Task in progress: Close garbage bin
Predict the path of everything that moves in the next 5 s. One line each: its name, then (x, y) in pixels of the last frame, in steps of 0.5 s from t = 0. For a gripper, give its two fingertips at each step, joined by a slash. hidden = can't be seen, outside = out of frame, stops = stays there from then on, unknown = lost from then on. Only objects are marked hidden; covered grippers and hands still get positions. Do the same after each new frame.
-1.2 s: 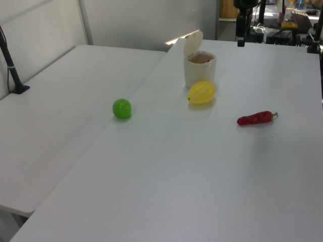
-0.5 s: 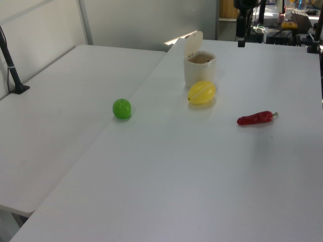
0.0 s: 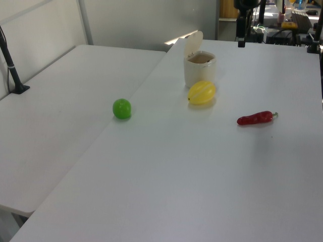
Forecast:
white garbage bin lid: (193, 44) (193, 44) (193, 44) (193, 44) (193, 44) (193, 44) (193, 44) (194, 44) (195, 45) (198, 51) (199, 55)
gripper: (246, 36)/(241, 47) (246, 40)/(243, 46) (245, 43)/(245, 43) (230, 32)/(230, 32) (213, 23)/(213, 23) (203, 19)/(202, 19) (198, 24)/(198, 24) (195, 28)/(195, 28) (194, 36)/(194, 36) (202, 48)/(202, 48) (204, 54)/(204, 54)

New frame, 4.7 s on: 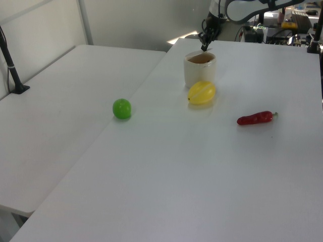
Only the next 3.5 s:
gripper: (204, 50)/(203, 50) (205, 55)/(205, 55) (206, 59)/(206, 59) (206, 60)/(206, 60) (206, 60)/(206, 60) (206, 59)/(206, 59) (210, 54)/(210, 54) (219, 53)/(219, 54)

